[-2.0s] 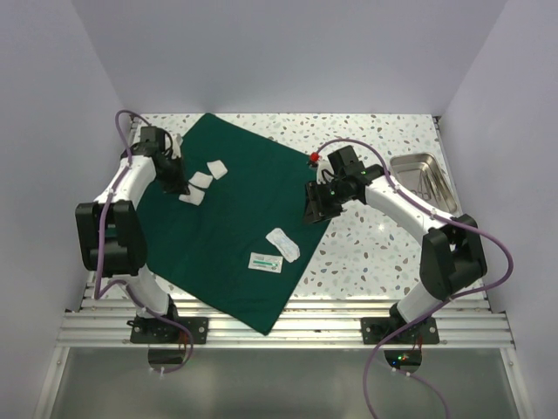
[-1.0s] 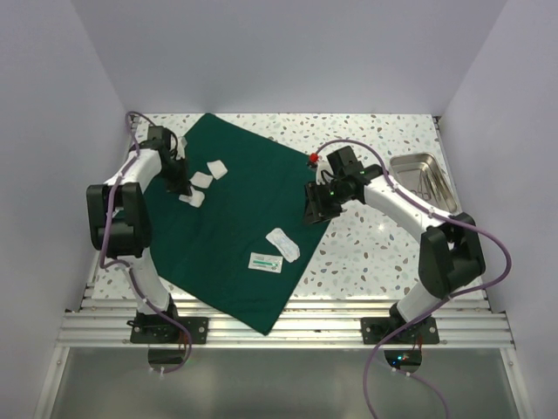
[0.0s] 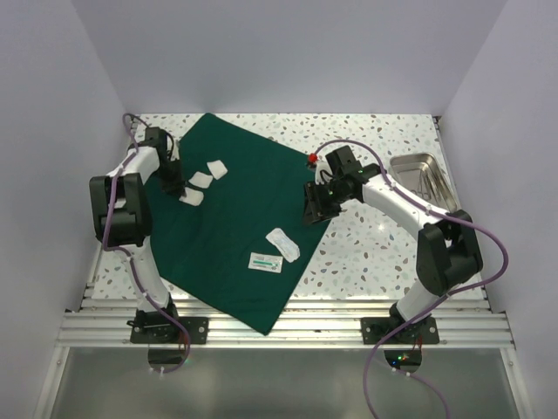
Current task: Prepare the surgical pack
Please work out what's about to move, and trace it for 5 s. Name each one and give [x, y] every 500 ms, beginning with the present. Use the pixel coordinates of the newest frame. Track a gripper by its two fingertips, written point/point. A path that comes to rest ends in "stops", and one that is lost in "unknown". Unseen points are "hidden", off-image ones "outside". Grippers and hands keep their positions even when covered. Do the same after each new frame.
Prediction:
white gauze pad: [192, 196] [192, 196] [192, 196] [192, 196] [192, 196] [197, 196] [213, 206] [232, 235] [238, 236] [245, 227] [251, 219]
robot's left gripper: [182, 195]/[185, 195] [174, 193]/[184, 191] [180, 199]/[189, 196] [180, 199]/[188, 197] [184, 198]/[184, 198] [183, 192]/[183, 192] [209, 201]/[209, 201] [222, 235]/[222, 235] [223, 247]/[223, 247] [224, 247]/[224, 247] [209, 224]/[227, 223]
robot's right gripper: [303, 223]/[311, 222] [302, 223]/[311, 221] [302, 222]/[311, 220] [302, 222]/[311, 221] [302, 222]/[310, 220] [301, 219]/[309, 217] [278, 217]/[291, 214] [253, 231]/[258, 222] [235, 252]/[236, 241] [234, 258]/[234, 255] [244, 242]/[244, 242]

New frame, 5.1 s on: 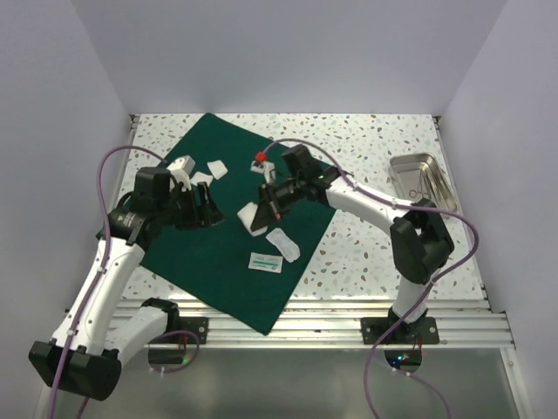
white gauze pad: [252, 218] hidden hidden hidden [408, 172] hidden hidden hidden [410, 175] stops
robot's left gripper: [204, 219]/[224, 217] [201, 223]/[221, 218] [212, 221]/[228, 217] [215, 219]/[229, 215] [218, 216]/[231, 212] [218, 216]/[231, 212] [215, 216]/[229, 211] [194, 197]/[208, 189] [189, 195]/[195, 189] [191, 183]/[195, 177] [189, 179]/[192, 175]
robot's right gripper: [252, 228]/[252, 228] [351, 162]/[351, 162] [414, 161]/[414, 161] [400, 182]/[400, 182] [399, 178]/[399, 178] [400, 169]/[401, 174] [405, 173]/[411, 187] [387, 167]/[400, 179] [314, 190]/[329, 192] [314, 195]/[329, 197] [313, 196]/[328, 197]

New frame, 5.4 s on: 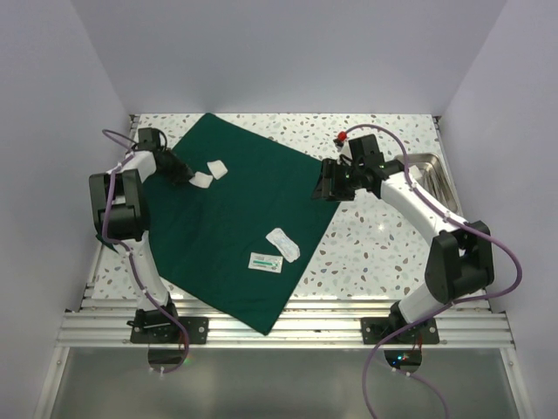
white gauze pad: [201, 180] [198, 171] [194, 163] [216, 164] stops
robot's left gripper: [190, 180]/[193, 175] [192, 180]/[193, 179] [192, 161]/[192, 161] [216, 161]/[216, 161] [217, 155]/[217, 155] [217, 162]/[217, 162] [214, 157]/[214, 157] [215, 165]/[215, 165] [215, 164]/[215, 164] stops

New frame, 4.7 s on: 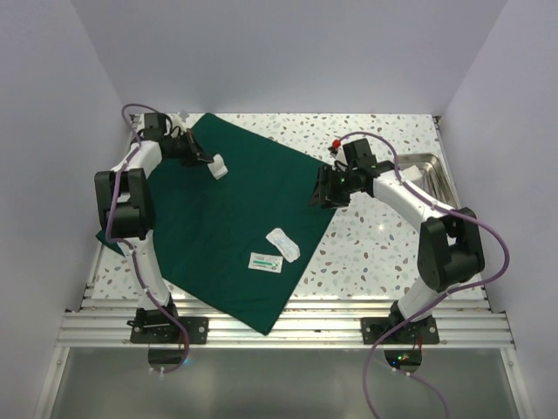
white gauze pad: [217, 165] [218, 166] [218, 168] [218, 168] [217, 169] [217, 169] [217, 169] [218, 169] [219, 167] [231, 166] [241, 188]
white gauze pad: [217, 169] [217, 169] [217, 169] [217, 169] [217, 169] [217, 169] [217, 169] [218, 169] [219, 168] [231, 168] [241, 188]
robot's left gripper: [213, 160]/[213, 160] [213, 163]/[213, 163] [213, 163]/[213, 163] [211, 163]/[211, 163] [206, 164]/[211, 161] [202, 169]/[209, 163] [209, 174]/[216, 168] [213, 171]/[219, 165] [221, 167]/[221, 167] [231, 161]/[231, 161] [244, 188]/[244, 188]
robot's right gripper: [309, 204]/[321, 206] [309, 204]/[321, 206] [309, 204]/[321, 206] [308, 204]/[320, 207] [307, 204]/[318, 206] [306, 204]/[317, 206] [306, 203]/[317, 205] [306, 203]/[317, 205] [305, 203]/[316, 205] [291, 192]/[302, 195] [258, 185]/[267, 188]

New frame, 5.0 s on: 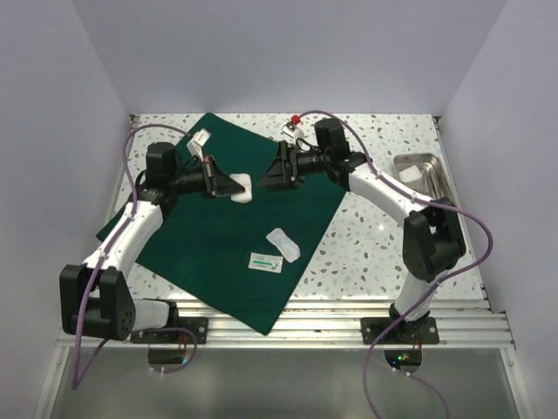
white gauze pad: [241, 188] [241, 195] [242, 200] hidden hidden [407, 164] [411, 177] [414, 185] [417, 189] [418, 193] [418, 194]
white gauze pad: [241, 188] [241, 195] [242, 200] hidden hidden [407, 164] [411, 177] [414, 185] [417, 189] [418, 193] [418, 194]
robot's left gripper: [244, 188]/[244, 188] [245, 196]/[245, 196] [245, 200]/[245, 200] [234, 202]/[245, 199] [219, 214]/[235, 208] [226, 214]/[239, 208] [228, 206]/[240, 200] [229, 205]/[241, 199] [229, 209]/[241, 203] [229, 210]/[241, 204] [245, 209]/[256, 204]
robot's right gripper: [258, 185]/[267, 188] [244, 193]/[250, 194] [244, 198]/[248, 199] [249, 195]/[249, 195] [350, 152]/[350, 152] [404, 156]/[404, 156] [413, 180]/[413, 180] [417, 191]/[417, 191] [421, 193]/[421, 193] [419, 191]/[424, 202] [407, 172]/[417, 185]

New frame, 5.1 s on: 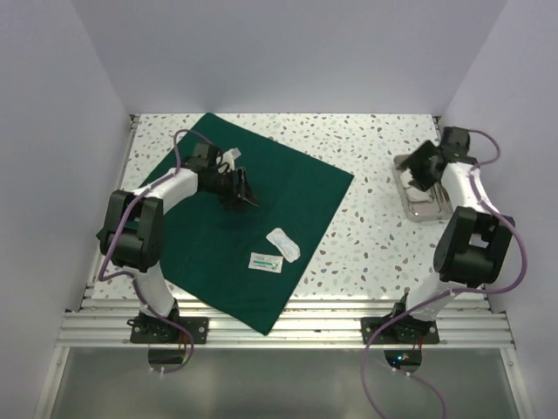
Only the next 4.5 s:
long white packet: [283, 244] [283, 244] [283, 244] [284, 243] [288, 236] [290, 224] [292, 217] [295, 212] [296, 212] hidden
robot's left gripper: [247, 208]/[258, 204] [259, 234]/[267, 231] [265, 235]/[272, 231] [268, 239]/[272, 236] [275, 227]/[275, 227] [281, 208]/[281, 208] [284, 207]/[284, 207] [286, 199]/[286, 199] [271, 196]/[277, 192] [230, 204]/[242, 198]
robot's right gripper: [399, 169]/[410, 182] [309, 194]/[323, 197] [311, 217]/[324, 218] [311, 218]/[323, 219] [306, 220]/[317, 222] [295, 218]/[304, 219] [287, 218]/[294, 217] [285, 221]/[288, 221] [286, 218]/[287, 218] [356, 182]/[358, 183]

